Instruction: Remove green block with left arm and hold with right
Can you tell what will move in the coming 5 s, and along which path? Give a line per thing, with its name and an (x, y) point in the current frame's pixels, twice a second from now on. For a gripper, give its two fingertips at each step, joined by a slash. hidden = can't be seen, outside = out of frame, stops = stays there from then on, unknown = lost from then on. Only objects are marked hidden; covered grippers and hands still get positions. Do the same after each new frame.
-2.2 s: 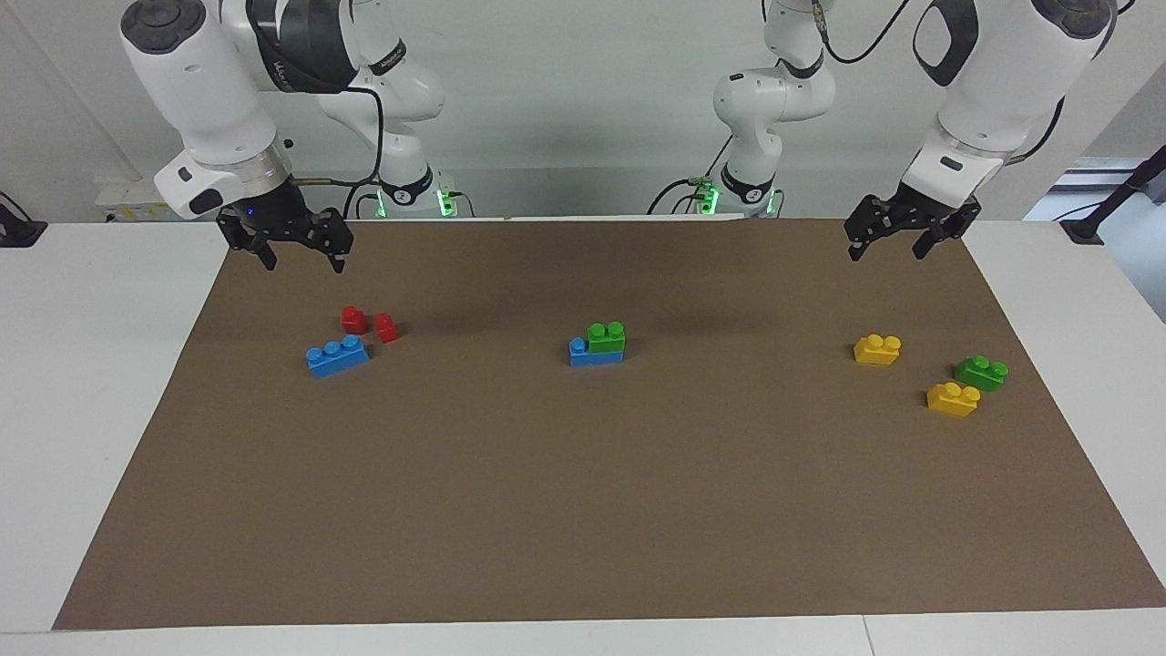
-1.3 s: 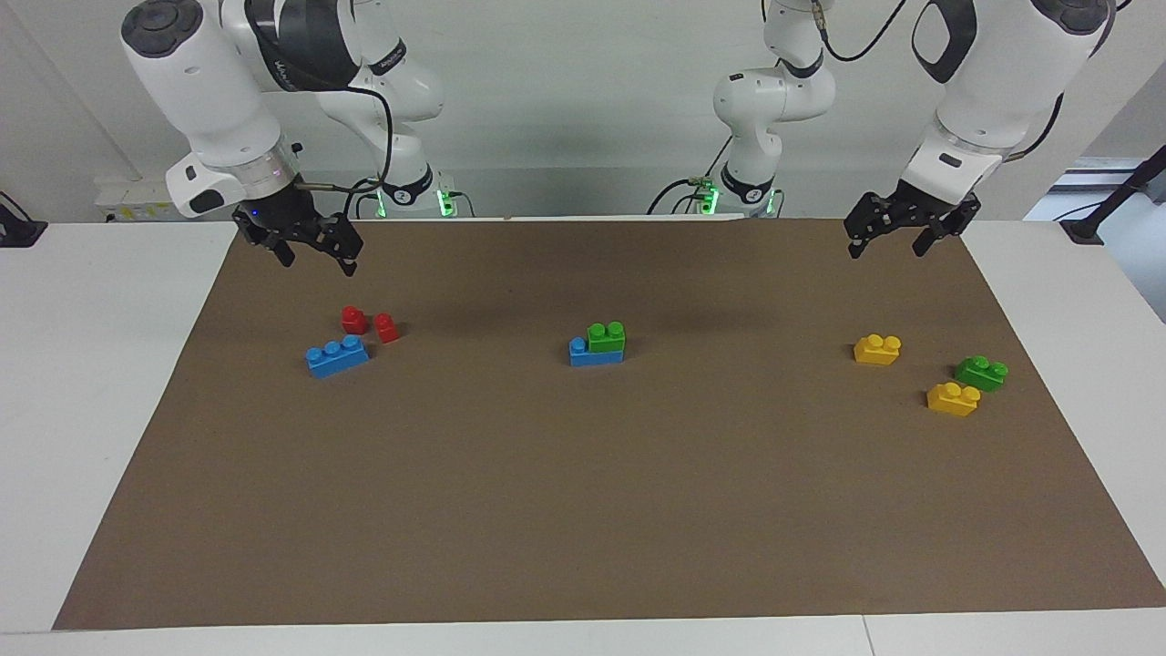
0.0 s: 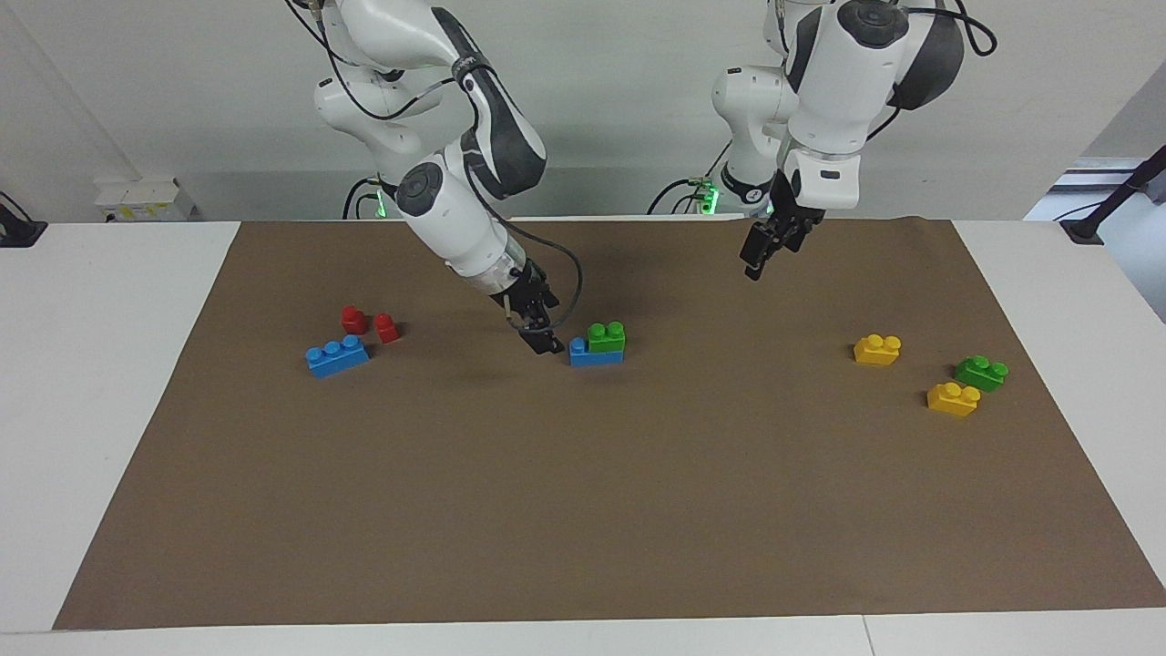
robot's left gripper: (755, 276)/(791, 250) (691, 290)/(701, 255) (652, 321)/(649, 282) (629, 331)/(617, 292) (618, 331)/(603, 293) (612, 346)/(597, 308) (615, 351)/(600, 314) (616, 356)/(603, 321) (614, 352)/(608, 336) stops
robot's right gripper: (555, 308)/(560, 349) (561, 317)/(567, 358) (574, 329)/(576, 369) (580, 333)/(584, 372) (578, 335)/(583, 370) (583, 348)/(585, 362) stops

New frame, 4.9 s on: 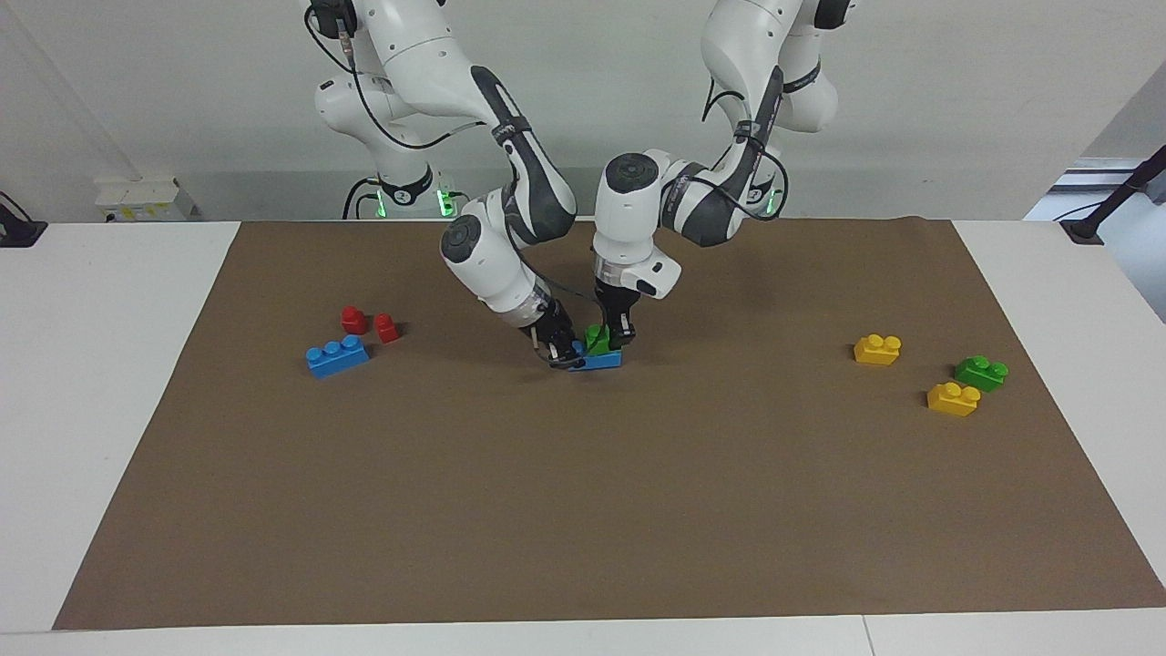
green block: (603, 339) (618, 334) (646, 340) (714, 358) (796, 368) (822, 370) (820, 385) (832, 397) (844, 405) stops
long blue block: (594, 355) (585, 361) (531, 367) (446, 378) (396, 384) (381, 388) stops
robot's left gripper: (614, 350)/(609, 336) (630, 345)/(624, 331) (661, 351)/(654, 337) (727, 370)/(720, 355) (820, 382)/(815, 366) (840, 386)/(842, 371) (828, 402)/(830, 388) (847, 413)/(849, 398) (857, 421)/(860, 407) (858, 433)/(866, 398) (879, 423)/(892, 384)
robot's right gripper: (580, 351)/(582, 365) (571, 355)/(572, 370) (513, 364)/(514, 380) (426, 377)/(426, 393) (383, 383)/(384, 399) (365, 387)/(366, 402) (370, 387)/(371, 403) (370, 383)/(371, 408) (350, 346)/(359, 386) (310, 284)/(352, 306) (285, 248)/(347, 249)

